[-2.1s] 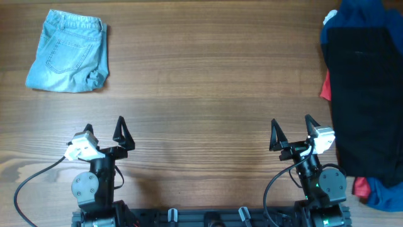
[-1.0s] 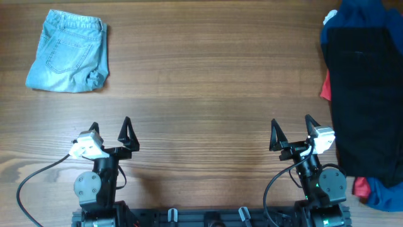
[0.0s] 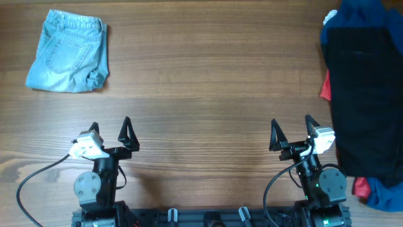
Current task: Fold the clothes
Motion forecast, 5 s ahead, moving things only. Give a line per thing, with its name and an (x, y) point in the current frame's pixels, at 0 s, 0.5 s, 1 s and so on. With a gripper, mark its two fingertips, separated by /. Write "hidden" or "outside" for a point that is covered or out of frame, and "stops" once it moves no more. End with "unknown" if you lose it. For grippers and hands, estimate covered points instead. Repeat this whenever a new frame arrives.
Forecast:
black shorts: (366, 106) (366, 106) (366, 106) (366, 106) (366, 106) (366, 106) (366, 106) (354, 107) (307, 113) (260, 119) (232, 123)
robot's left gripper: (97, 123)/(126, 118) (100, 121)/(130, 118) (93, 114)/(126, 112) (96, 80)/(127, 73) (117, 81)/(141, 74) (151, 76)/(180, 79) (150, 76)/(180, 79) (148, 74)/(178, 77) (148, 72)/(178, 75) (134, 66)/(165, 66) (99, 80)/(133, 74)
robot's right gripper: (274, 121)/(305, 116) (276, 118)/(308, 111) (285, 101)/(325, 90) (266, 32)/(303, 24) (282, 21)/(313, 18) (326, 50)/(348, 56) (325, 56)/(346, 61) (333, 61)/(336, 62) (348, 37)/(348, 38) (261, 25)/(261, 25) (186, 75)/(187, 74)

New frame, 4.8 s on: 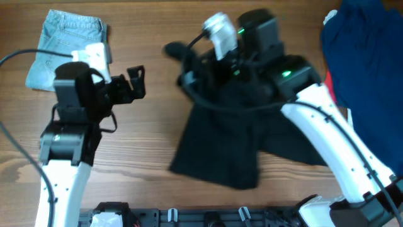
black shorts: (236, 122) (227, 124) (219, 126) (213, 127) (210, 128) (210, 127) (208, 123) (211, 77) stops
robot's left gripper: (107, 73)/(141, 69) (110, 79)/(142, 77) (130, 65)/(158, 69) (45, 55)/(76, 43) (50, 63)/(79, 49) (71, 62)/(98, 51) (72, 63)/(99, 51) (71, 64)/(98, 51) (111, 55)/(138, 50) (127, 64)/(152, 60) (127, 67)/(152, 63)
robot's right gripper: (193, 64)/(193, 64) (188, 75)/(188, 75) (189, 77)/(190, 77) (158, 89)/(160, 85) (207, 49)/(231, 32) (208, 63)/(222, 50) (210, 58)/(210, 58) (243, 2)/outside (232, 30)/(258, 26) (251, 66)/(279, 68) (286, 62)/(308, 70)

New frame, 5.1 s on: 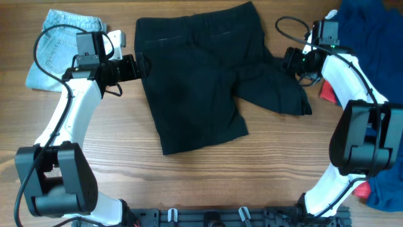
black shorts: (211, 77) (212, 77) (216, 79) (220, 83) (220, 83) (220, 83) (220, 83) (220, 83) (242, 79) (246, 83) (246, 83)
robot's left gripper: (126, 67)/(151, 63) (125, 68)/(151, 64) (107, 72)/(135, 66) (104, 75)/(133, 68) (82, 83)/(108, 68) (116, 92)/(142, 83) (127, 72)/(154, 66) (119, 74)/(148, 67) (118, 70)/(147, 64) (140, 56)/(164, 50) (162, 55)/(179, 51)
robot's right gripper: (283, 62)/(304, 70) (283, 61)/(285, 62) (282, 76)/(282, 76) (263, 90)/(284, 93) (188, 124)/(205, 113) (191, 106)/(211, 98) (211, 93)/(231, 89) (205, 113)/(224, 109) (250, 92)/(270, 93) (243, 68)/(266, 65) (248, 68)/(273, 66)

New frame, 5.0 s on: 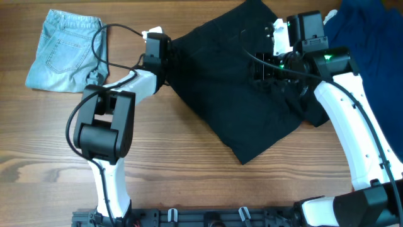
black shorts: (246, 83) (245, 82) (231, 87) (219, 93) (217, 96) (215, 99) (215, 99) (215, 99) (216, 99) (224, 103) (226, 104)
robot's left gripper: (162, 55)/(179, 51) (157, 56)/(172, 50) (150, 67)/(150, 66) (123, 120)/(123, 120) (88, 93)/(106, 83) (95, 86)/(111, 77) (99, 86)/(114, 78) stops
robot's right gripper: (248, 68)/(273, 66) (248, 67)/(273, 66) (248, 69)/(273, 68) (244, 68)/(267, 67) (284, 52)/(306, 57) (288, 75)/(288, 76) (308, 87)/(312, 91) (284, 51)/(308, 57) (293, 77)/(293, 77) (305, 89)/(322, 99) (284, 68)/(288, 69)

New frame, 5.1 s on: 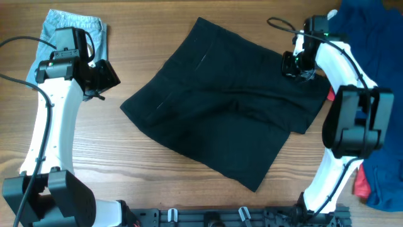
black shorts: (226, 104) (227, 100) (226, 98) (224, 96) (222, 94) (237, 90) (237, 90) (228, 86) (189, 79) (185, 83) (184, 85)
robot's left gripper: (97, 88)/(115, 78) (95, 87)/(117, 75) (94, 82)/(116, 71) (93, 78)/(116, 66) (93, 80)/(116, 68) (99, 75)/(122, 64) (176, 56)/(198, 62) (186, 60)/(207, 70) (131, 66)/(157, 63) (114, 67)/(146, 61) (93, 124)/(124, 103)
robot's right gripper: (283, 74)/(286, 74) (281, 58)/(285, 59) (249, 28)/(252, 29) (252, 31)/(265, 35) (279, 38)/(292, 42) (288, 34)/(313, 43) (292, 2)/(320, 11) (290, 7)/(318, 17) (278, 21)/(305, 29) (290, 17)/(320, 28) (267, 70)/(298, 84)

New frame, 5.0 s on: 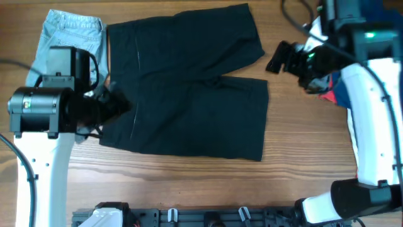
black shorts: (184, 85) (184, 85) (184, 85) (184, 85) (184, 84) (185, 84) (187, 84) (189, 89) (195, 96) (189, 98) (183, 100)
robot's left gripper: (93, 124)/(124, 103) (111, 177)/(117, 148) (122, 159)/(128, 136) (120, 141)/(121, 137) (122, 138)/(122, 138) (122, 138)/(122, 138) (128, 146)/(128, 146) (120, 141)/(120, 141) (114, 141)/(114, 141) (92, 108)/(93, 108) (97, 110)/(97, 110)
robot's right gripper: (267, 70)/(298, 84) (231, 131)/(258, 145) (230, 132)/(257, 147) (231, 133)/(256, 147) (226, 147)/(252, 159) (234, 153)/(251, 164) (257, 143)/(257, 143) (283, 112)/(283, 112) (272, 79)/(273, 79) (270, 38)/(270, 38) (205, 59)/(225, 62)

